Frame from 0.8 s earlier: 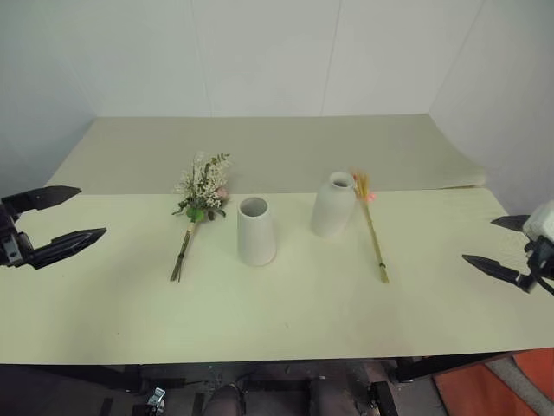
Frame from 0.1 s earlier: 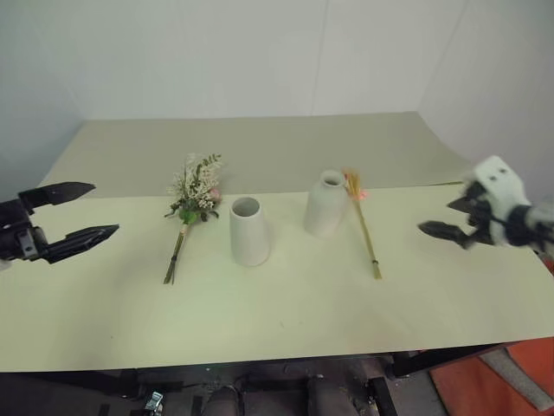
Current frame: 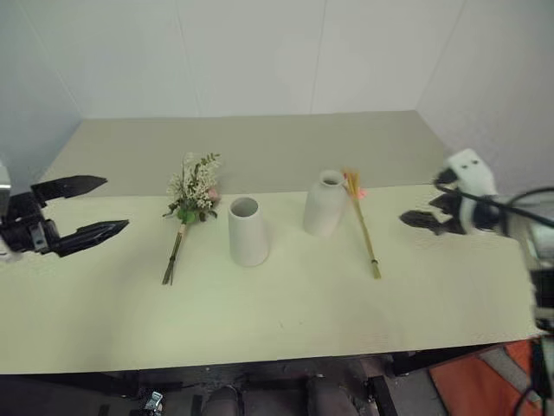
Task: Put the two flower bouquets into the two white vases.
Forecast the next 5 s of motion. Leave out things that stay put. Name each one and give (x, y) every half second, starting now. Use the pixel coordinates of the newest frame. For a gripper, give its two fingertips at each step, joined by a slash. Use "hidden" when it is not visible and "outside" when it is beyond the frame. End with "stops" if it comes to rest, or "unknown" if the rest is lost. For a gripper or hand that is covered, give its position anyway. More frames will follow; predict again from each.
wheat bouquet with pink flowers: (362, 218) (362, 218) (395, 143) (429, 69) (417, 60) (384, 69) (370, 92) (368, 105) (367, 117) stops
rose bouquet with white sprigs: (189, 205) (189, 205) (188, 204) (187, 204) (187, 204) (187, 204) (189, 203) (192, 202) (196, 201) (197, 197) (149, 110)
left gripper: (107, 179)/(130, 222) (125, 182)/(145, 223) (120, 181)/(141, 221) (114, 180)/(138, 220) (119, 181)/(141, 221) (122, 185)/(143, 225) (136, 192)/(156, 226) (159, 202)/(176, 228) (182, 213)/(196, 229) (193, 220)/(202, 230) (166, 131)/(173, 132)
right gripper: (428, 203)/(399, 218) (379, 211)/(354, 224) (400, 154)/(384, 161) (422, 98)/(414, 98) (411, 74)/(404, 69) (371, 95)/(365, 92) (374, 133)/(363, 138) (403, 166)/(386, 185) (433, 199)/(409, 232) (443, 208)/(417, 244) (450, 218)/(424, 253)

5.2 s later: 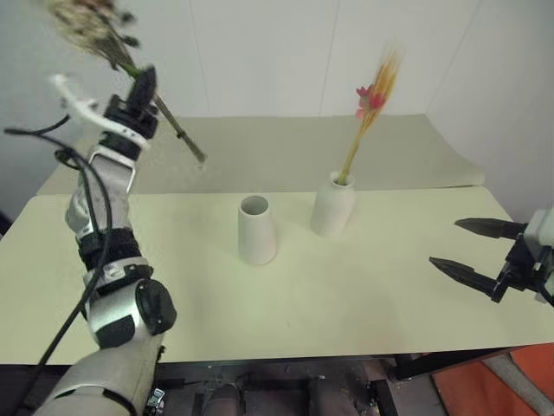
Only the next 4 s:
rose bouquet with white sprigs: (117, 54) (173, 59) (198, 66) (222, 80) (218, 102) (214, 130) (216, 146) stops
left gripper: (147, 71)/(153, 67) (201, 76)/(208, 71) (227, 102)/(234, 99) (249, 128)/(256, 126) (246, 168)/(257, 172) (243, 178)/(263, 190) (210, 191)/(222, 224) (111, 173)/(123, 211) (89, 176)/(105, 214)
right gripper: (454, 223)/(428, 258) (445, 225)/(416, 260) (444, 228)/(414, 262) (453, 229)/(420, 262) (450, 231)/(421, 268) (446, 224)/(416, 258) (449, 238)/(420, 270) (460, 225)/(432, 259) (472, 219)/(446, 255)

